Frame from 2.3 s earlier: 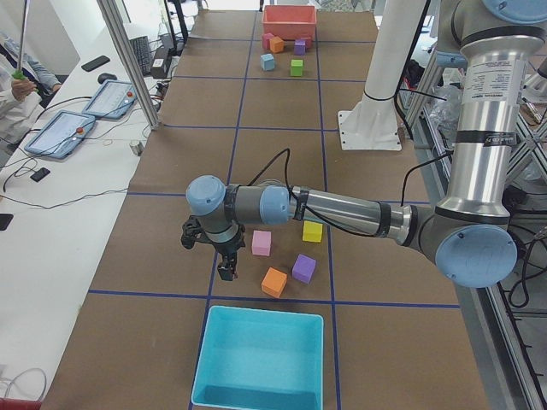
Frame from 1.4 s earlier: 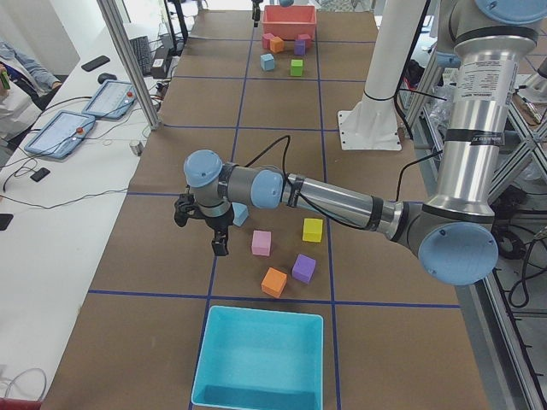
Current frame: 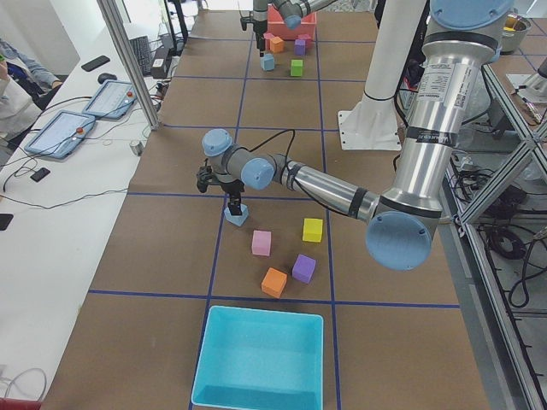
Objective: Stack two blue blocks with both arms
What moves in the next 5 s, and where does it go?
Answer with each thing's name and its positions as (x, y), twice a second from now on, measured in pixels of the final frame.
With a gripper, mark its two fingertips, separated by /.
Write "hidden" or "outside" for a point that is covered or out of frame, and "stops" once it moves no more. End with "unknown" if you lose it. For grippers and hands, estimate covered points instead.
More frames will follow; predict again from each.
robot's left gripper: (239, 214)/(242, 193) (241, 212)/(244, 191) (235, 206)/(241, 187) (233, 206)/(241, 187) (230, 213)/(239, 195) (230, 217)/(238, 199) (227, 223)/(236, 204) (228, 219)/(237, 201) (231, 218)/(239, 199) (234, 219)/(242, 201) (237, 216)/(242, 204)
robot's right gripper: (262, 56)/(259, 49) (266, 58)/(262, 50) (268, 59)/(264, 51) (269, 59)/(265, 51) (270, 60)/(265, 52) (271, 63)/(266, 55) (270, 67)/(265, 59) stops

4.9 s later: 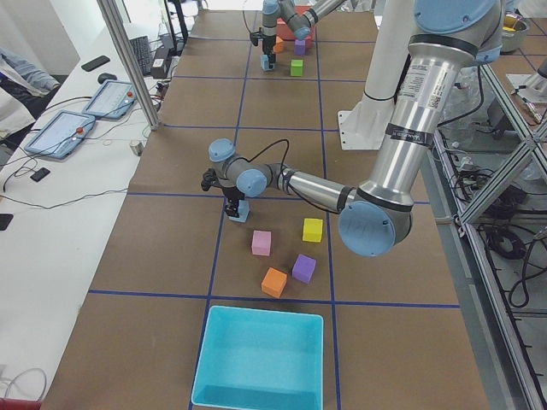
light blue block: (238, 211) (238, 208) (237, 199) (234, 180) (232, 163) (233, 157) (234, 151) (235, 147) (236, 148) (239, 139) (242, 129)
light blue block: (268, 62) (267, 63) (265, 66) (260, 72) (256, 77) hidden hidden hidden (266, 124) stops
robot's left gripper: (236, 217)/(243, 202) (238, 213)/(242, 203) (236, 204)/(240, 194) (234, 180)/(236, 170) (233, 165)/(232, 156) (232, 158)/(231, 149) (235, 152)/(233, 143) (238, 151)/(235, 142) (239, 151)/(236, 142) (239, 150)/(236, 141) (242, 137)/(240, 128)
robot's right gripper: (271, 68)/(266, 61) (269, 68)/(266, 63) (265, 68)/(262, 63) (257, 70)/(255, 64) (258, 87)/(258, 81) (254, 105)/(254, 99) (254, 117)/(256, 111) (261, 124)/(263, 118) (266, 129)/(267, 122) (265, 128)/(266, 120) (253, 112)/(255, 102)

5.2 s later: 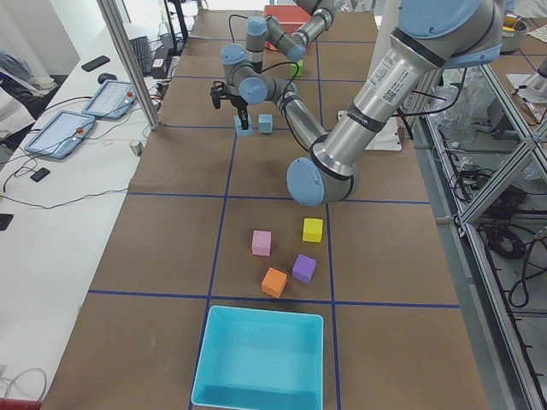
light blue block: (244, 126) (251, 113) (257, 110) (262, 112) stops
robot's left gripper: (245, 130)/(243, 121) (251, 113)/(252, 105) (257, 116)/(260, 108) (262, 116)/(265, 109) (264, 115)/(266, 108) (263, 115)/(265, 104) (261, 114)/(264, 100) (244, 113)/(246, 97) (209, 157)/(218, 138) (203, 225)/(215, 203) (234, 274)/(243, 247)
robot's right gripper: (250, 103)/(252, 94) (243, 86)/(245, 78) (243, 82)/(244, 73) (243, 81)/(245, 73) (243, 81)/(245, 73) (243, 82)/(245, 73) (241, 81)/(242, 72) (234, 66)/(235, 57) (235, 27)/(236, 19) (256, 7)/(257, 1) (275, 7)/(277, 1)

